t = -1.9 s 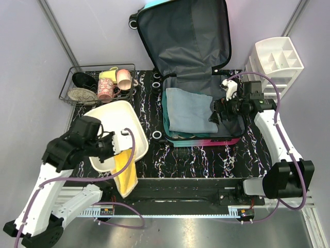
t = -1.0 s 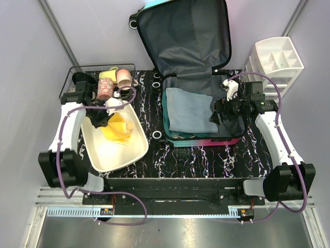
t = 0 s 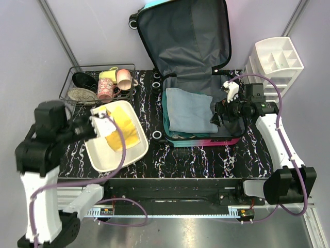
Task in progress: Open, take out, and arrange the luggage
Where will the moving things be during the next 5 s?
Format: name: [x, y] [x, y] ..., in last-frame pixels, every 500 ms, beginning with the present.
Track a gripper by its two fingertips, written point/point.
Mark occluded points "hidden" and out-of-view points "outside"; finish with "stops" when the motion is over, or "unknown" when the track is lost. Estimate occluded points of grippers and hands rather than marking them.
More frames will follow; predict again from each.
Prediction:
yellow towel: [121, 128] [128, 154] [125, 153] [123, 144] [121, 138] [120, 135] stops
robot's left gripper: [106, 118]/[106, 119] [113, 139]/[113, 139] [113, 131]/[113, 131] [110, 120]/[110, 120] [117, 93]/[128, 105] [124, 100]/[135, 110] [142, 99]/[149, 115] [182, 111]/[179, 130] [193, 109]/[187, 124] [197, 108]/[189, 122] [195, 110]/[192, 115]
robot's right gripper: [212, 122]/[224, 114] [211, 122]/[224, 115] [211, 122]/[224, 115] [211, 124]/[224, 117] [208, 123]/[219, 115] [194, 133]/[199, 117] [197, 119]/[197, 119] [197, 112]/[197, 112] [197, 115]/[197, 115] stops

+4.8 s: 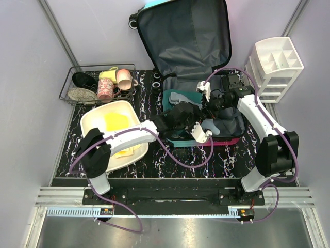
folded blue denim garment: [195, 112] [196, 114] [176, 128] [140, 150] [123, 141] [118, 141] stops
robot's left gripper: [197, 107]/[192, 118] [187, 116]/[186, 118] [162, 103]/[163, 106] [131, 149]/[131, 151] [113, 132]/[114, 134] [106, 112]/[115, 122] [133, 96]/[142, 108] [137, 93]/[146, 104] [156, 78]/[163, 92] [175, 92]/[174, 108] [183, 102]/[179, 118]
robot's right gripper: [198, 117]/[198, 117] [204, 111]/[209, 102] [214, 91]/[224, 82] [213, 97]/[223, 88] [213, 103]/[223, 94] [213, 107]/[223, 101] [202, 96]/[211, 93] [189, 100]/[192, 98] [195, 96]/[195, 96] [190, 110]/[190, 110] [189, 118]/[189, 118]

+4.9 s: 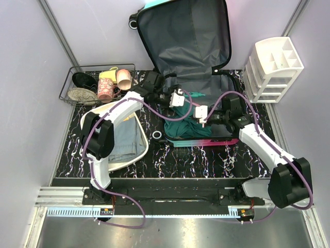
dark teal garment: [186, 119] [180, 111] [169, 110] [135, 137] [114, 147] [113, 134] stops
pink garment: [184, 116] [184, 116] [184, 116] [184, 116] [184, 116] [184, 116] [184, 116] [184, 115] [185, 112] [185, 106] [179, 104]
robot's left gripper: [182, 98]/[179, 115] [184, 107]/[184, 107] [165, 97]/[165, 97] [125, 138]/[125, 138] [110, 129]/[110, 129] [109, 113]/[115, 123] [104, 91]/[114, 105] [104, 99]/[115, 112] [105, 97]/[116, 110] [108, 93]/[119, 105] [122, 87]/[131, 103]
robot's right gripper: [189, 117]/[189, 117] [192, 121]/[196, 104] [203, 100]/[218, 84] [203, 101]/[219, 86] [200, 105]/[214, 90] [200, 112]/[212, 96] [188, 121]/[193, 107] [184, 132]/[185, 119] [185, 119]/[185, 119] [188, 102]/[188, 102] [185, 90]/[185, 90]

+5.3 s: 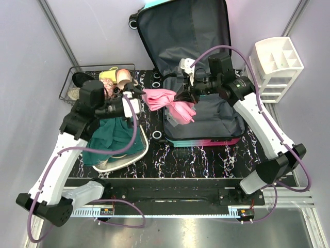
dark teal garment: [112, 133] [112, 133] [112, 133] [112, 133] [112, 133] [112, 134] [94, 136] [75, 137] [71, 137] stops
pink garment: [170, 104] [162, 119] [147, 129] [114, 131] [110, 130] [109, 131] [92, 133] [77, 133] [74, 133] stops
white plastic basin: [114, 136] [114, 136] [114, 136] [114, 136] [114, 136] [114, 136] [97, 138] [81, 139] [77, 139] stops
robot's left gripper: [146, 94]/[150, 116] [159, 105]/[158, 121] [135, 123]/[136, 125] [106, 132]/[108, 132] [92, 104]/[106, 110] [138, 117]/[146, 130] [120, 132]/[122, 146] [100, 126]/[99, 141] [108, 88]/[117, 104] [127, 94]/[137, 109] [126, 92]/[136, 105]
robot's right gripper: [174, 97]/[174, 97] [163, 116]/[163, 116] [163, 118]/[165, 100] [174, 105]/[180, 89] [178, 108]/[186, 92] [193, 107]/[205, 96] [197, 112]/[209, 103] [198, 114]/[209, 104] [221, 86]/[236, 81] [263, 62]/[279, 59] [276, 68]/[282, 66]

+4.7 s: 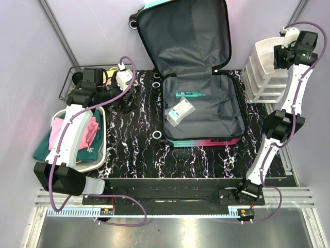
white drawer organizer: [273, 69] [272, 70] [271, 89] [280, 120] [283, 127] stops
clear packet with white label: [180, 111] [180, 111] [180, 111] [180, 111] [180, 111] [180, 111] [180, 111] [181, 110] [221, 90] [277, 96] [285, 101]
robot's left gripper: [127, 92]/[138, 106] [125, 93]/[136, 106] [126, 97]/[137, 110] [128, 104]/[139, 117] [130, 102]/[140, 114] [126, 102]/[138, 114] [126, 103]/[138, 114] [126, 103]/[137, 115] [127, 102]/[138, 114] [135, 100]/[145, 110] [136, 97]/[146, 108]
robot's right gripper: [274, 64]/[283, 62] [276, 67]/[276, 67] [275, 85]/[275, 85] [281, 116]/[290, 114] [262, 90]/[281, 85] [195, 100]/[204, 96] [180, 110]/[188, 106] [184, 108]/[184, 108] [222, 83]/[222, 83] [292, 97]/[292, 97] [294, 103]/[294, 103]

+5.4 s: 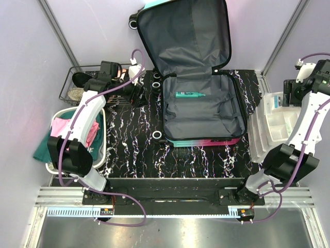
teal tube bottle: [190, 95] [190, 95] [190, 95] [190, 95] [190, 94] [192, 90] [206, 72] [215, 65] [221, 67] [226, 68] [226, 69]
robot's left gripper: [139, 92]/[148, 103] [140, 87]/[150, 98] [143, 97]/[148, 110] [148, 102]/[152, 116] [157, 104]/[158, 119] [172, 95]/[177, 107] [194, 112]/[192, 124] [215, 124]/[217, 135] [216, 138]/[217, 145] [178, 139]/[178, 139] [174, 118]/[174, 118]
robot's right gripper: [284, 105]/[302, 105] [265, 80]/[283, 78] [201, 85]/[209, 77] [191, 94]/[195, 85] [190, 98]/[191, 92] [192, 91]/[193, 90] [211, 68]/[211, 68] [214, 69]/[215, 68] [226, 68]/[226, 68] stops

